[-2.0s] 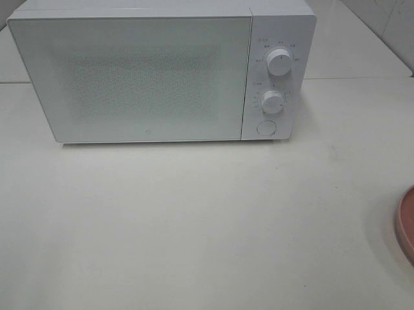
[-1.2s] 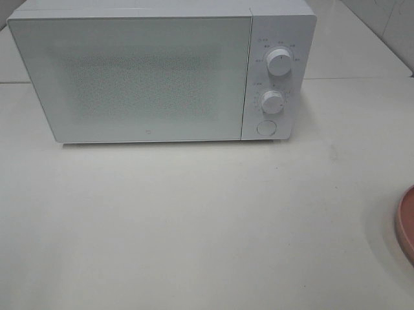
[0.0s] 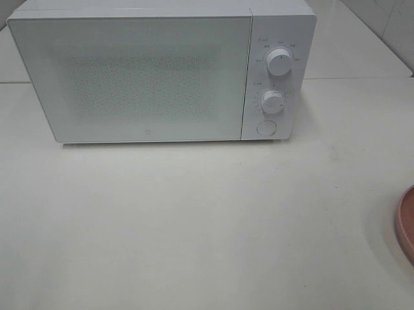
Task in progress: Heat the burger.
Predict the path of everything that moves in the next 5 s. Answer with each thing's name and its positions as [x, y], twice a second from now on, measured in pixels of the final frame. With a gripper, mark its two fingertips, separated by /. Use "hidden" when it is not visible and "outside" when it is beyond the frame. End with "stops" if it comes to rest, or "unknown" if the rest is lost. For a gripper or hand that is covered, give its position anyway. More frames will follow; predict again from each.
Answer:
black robot gripper: outside outside outside outside [384, 75]/[387, 76] [307, 100]/[311, 102] [282, 115]/[286, 116] [285, 124]/[288, 126] [306, 125]/[307, 129] [308, 131]/[308, 136] [296, 146]/[296, 150]

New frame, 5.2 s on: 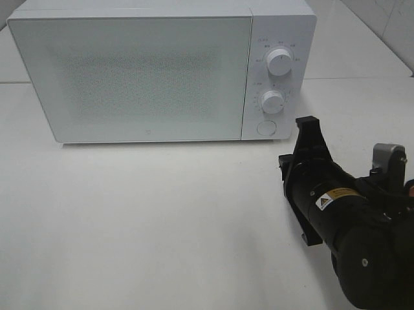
white microwave door: [138, 79] [138, 79] [138, 79] [138, 79] [138, 79] [138, 79] [138, 79] [138, 79] [136, 93] [102, 129] [55, 158]
black robot gripper: [291, 152]/[291, 156] [283, 143]/[283, 147] [277, 136]/[277, 140] [272, 132]/[272, 136] [270, 129]/[270, 133] [269, 127]/[269, 131] stops

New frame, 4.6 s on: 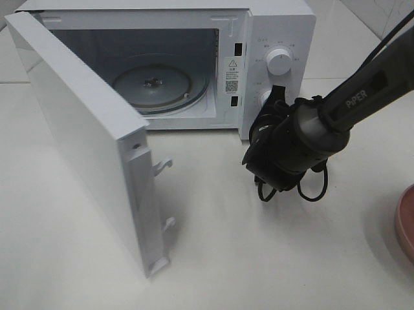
white microwave door: [94, 137] [46, 163] [35, 168] stops
black robot gripper: [265, 127]/[265, 130] [267, 126]/[267, 129] [272, 144]/[273, 148] [277, 168]/[280, 171] [316, 202]/[326, 200] [361, 222]/[385, 214] [379, 233]/[413, 221] [370, 246]/[413, 229] [369, 253]/[413, 234] [383, 249]/[412, 236] [397, 246]/[410, 239]

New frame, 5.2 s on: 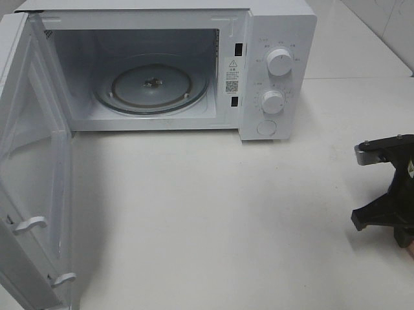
pink plate: [411, 229] [413, 229] hidden hidden [404, 187] [386, 199] [365, 207] [333, 200] [296, 198] [263, 202] [250, 199]
burger: hidden hidden hidden hidden [411, 161] [386, 174] [356, 183] [310, 178] [269, 178] [234, 185] [222, 182]
black robot gripper: [402, 245]/[409, 240] [409, 244]/[413, 238] [413, 231]/[413, 226] [413, 218]/[413, 213] [409, 218]/[413, 210] [399, 224]/[402, 215] [385, 225]/[387, 215] [354, 208]/[356, 198] [321, 204]/[323, 192] [296, 203]/[297, 192] [284, 198]/[284, 186]

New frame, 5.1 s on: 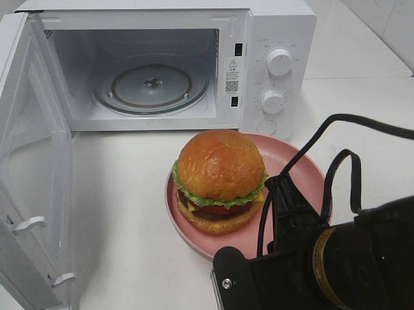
pink plate: [248, 198] [248, 196] [248, 194] [246, 190] [233, 179] [227, 172] [212, 161] [191, 147] [172, 134] [157, 107] [151, 100]
burger: [220, 181] [220, 180] [221, 179] [219, 175] [208, 165] [204, 158] [191, 146] [171, 130] [152, 116] [140, 89] [133, 84]
black robot gripper: [282, 197]/[281, 185] [283, 192]/[282, 181] [284, 188]/[283, 176] [283, 182]/[282, 170] [274, 170]/[273, 159] [270, 163]/[269, 151] [254, 152]/[253, 141] [228, 136]/[227, 125] [205, 122]/[203, 111] [185, 97]/[184, 87] [177, 93]/[176, 84]

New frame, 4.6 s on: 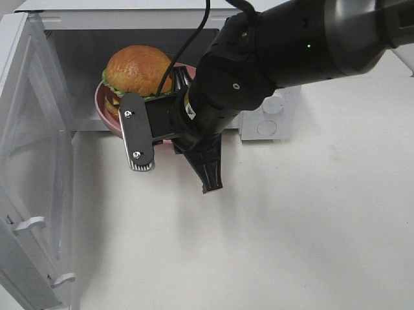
pink plate: [155, 103] [151, 100] [145, 94] [138, 83] [145, 77] [146, 73] [148, 73] [147, 75] stops
burger: [138, 85] [132, 84] [124, 79] [114, 65] [122, 60] [123, 58] [131, 60] stops
black robot gripper: [183, 94]/[182, 84] [176, 92]/[176, 84] [169, 88]/[168, 80] [158, 79]/[157, 71] [162, 75]/[161, 67] [161, 71]/[160, 63] [161, 71]/[160, 62] [155, 79]/[156, 56] [148, 100]/[154, 42] [150, 117]/[164, 37] [167, 135]/[196, 47]

